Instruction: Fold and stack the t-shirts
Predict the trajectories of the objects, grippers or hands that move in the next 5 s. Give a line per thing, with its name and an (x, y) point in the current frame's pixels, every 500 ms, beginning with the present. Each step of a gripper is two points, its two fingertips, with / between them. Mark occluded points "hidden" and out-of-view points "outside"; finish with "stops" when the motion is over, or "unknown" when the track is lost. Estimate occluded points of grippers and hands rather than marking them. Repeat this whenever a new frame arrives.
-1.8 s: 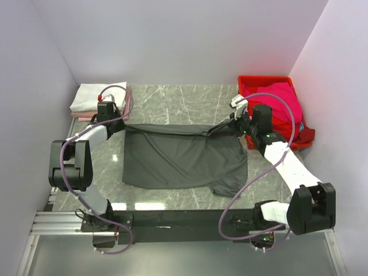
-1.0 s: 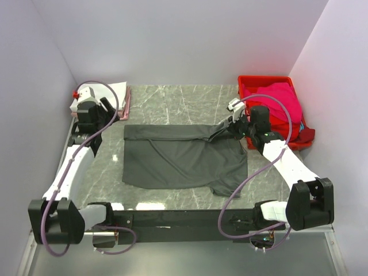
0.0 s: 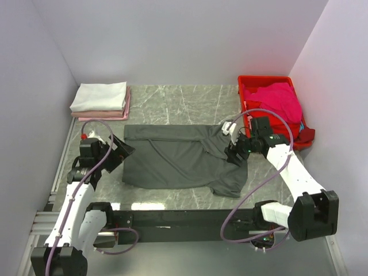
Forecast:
robot's left gripper: (122, 160)/(134, 149) (124, 131)/(134, 124) (132, 122)/(137, 118) (131, 126)/(136, 123) (129, 130)/(134, 127) (129, 130)/(134, 127) (129, 130)/(134, 127) (128, 130)/(132, 127) (127, 130)/(131, 127) (123, 128)/(132, 123) (114, 130)/(127, 120)
robot's right gripper: (227, 160)/(233, 148) (228, 116)/(234, 114) (230, 118)/(235, 118) (230, 117)/(235, 116) (229, 118)/(235, 117) (230, 120)/(234, 119) (231, 123)/(231, 123) (236, 120)/(236, 120) (237, 121)/(239, 121) (229, 114)/(237, 112) (223, 162)/(223, 153)

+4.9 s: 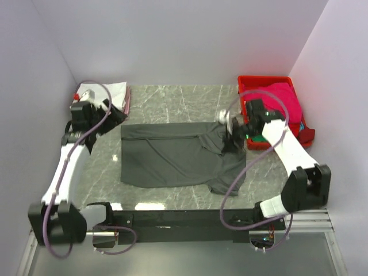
robot's left gripper: (113, 124)/(126, 116) (123, 176)/(133, 163) (131, 182)/(131, 182) (141, 148)/(144, 146) (140, 149)/(144, 146) (136, 157)/(140, 153) (136, 156)/(139, 152) (136, 154)/(140, 151) (138, 152)/(138, 152) (137, 154)/(137, 154) (135, 159)/(135, 159)
robot's right gripper: (221, 151)/(223, 142) (221, 182)/(220, 172) (218, 178)/(217, 168) (218, 175)/(217, 166) (218, 174)/(218, 165) (218, 174)/(219, 165) (218, 174)/(218, 165) (218, 175)/(218, 166) (221, 175)/(221, 166) (223, 177)/(223, 168) (233, 187)/(231, 179)

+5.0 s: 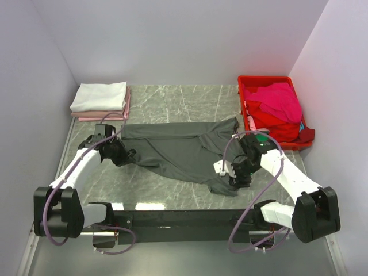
robot's right gripper: (233, 189)/(230, 181) (229, 190)/(228, 187) (208, 164)/(207, 159) (209, 158)/(211, 151) (210, 164)/(212, 158) (212, 166)/(213, 165) (206, 168)/(206, 168) (196, 174)/(196, 170) (213, 166)/(216, 158) (211, 168)/(211, 168) (199, 173)/(199, 173)

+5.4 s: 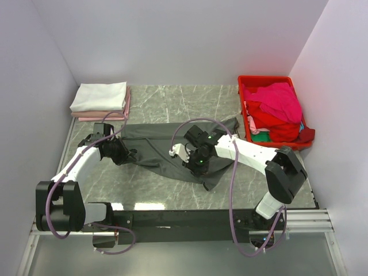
robot's right gripper: (197, 176)/(197, 176) (207, 175)/(207, 170) (208, 177)/(206, 172) (205, 177)/(203, 173) (209, 167)/(209, 167) (223, 176)/(223, 176) (224, 183)/(224, 183) (233, 191)/(233, 191) (227, 181)/(227, 178) (232, 183)/(232, 183) (222, 183)/(222, 177)

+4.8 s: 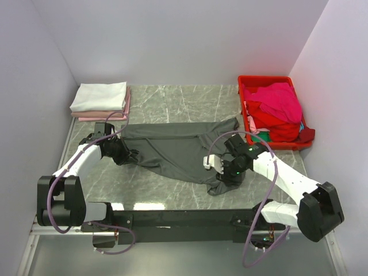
robot's left gripper: (137, 160)/(137, 160) (138, 160)/(138, 160) (138, 160)/(138, 160) (138, 160)/(138, 160) (137, 160)/(137, 160) (134, 165)/(134, 165) (126, 169)/(126, 169) (129, 178)/(129, 178) (126, 180)/(126, 180) (130, 185)/(130, 185) (129, 181)/(129, 181)
robot's right gripper: (226, 186)/(226, 181) (220, 184)/(221, 178) (222, 185)/(223, 181) (221, 182)/(221, 182) (229, 183)/(229, 183) (241, 177)/(241, 177) (243, 176)/(243, 176) (241, 176)/(241, 176) (239, 172)/(239, 172) (236, 168)/(236, 168) (232, 159)/(232, 159)

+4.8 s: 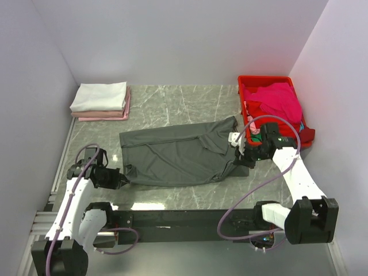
robot's left gripper: (129, 182)/(129, 182) (128, 172)/(128, 172) (130, 186)/(130, 186) (130, 177)/(130, 177) (129, 168)/(129, 168) (126, 167)/(126, 167) (126, 163)/(126, 163) (126, 161)/(126, 161) (125, 159)/(125, 159) stops
robot's right gripper: (234, 163)/(234, 163) (231, 155)/(231, 155) (229, 151)/(229, 151) (229, 150)/(229, 150) (229, 149)/(229, 149) (228, 137)/(228, 137) (228, 132)/(228, 132) (228, 130)/(228, 130) (228, 130)/(228, 130) (227, 130)/(227, 130) (223, 130)/(223, 130)

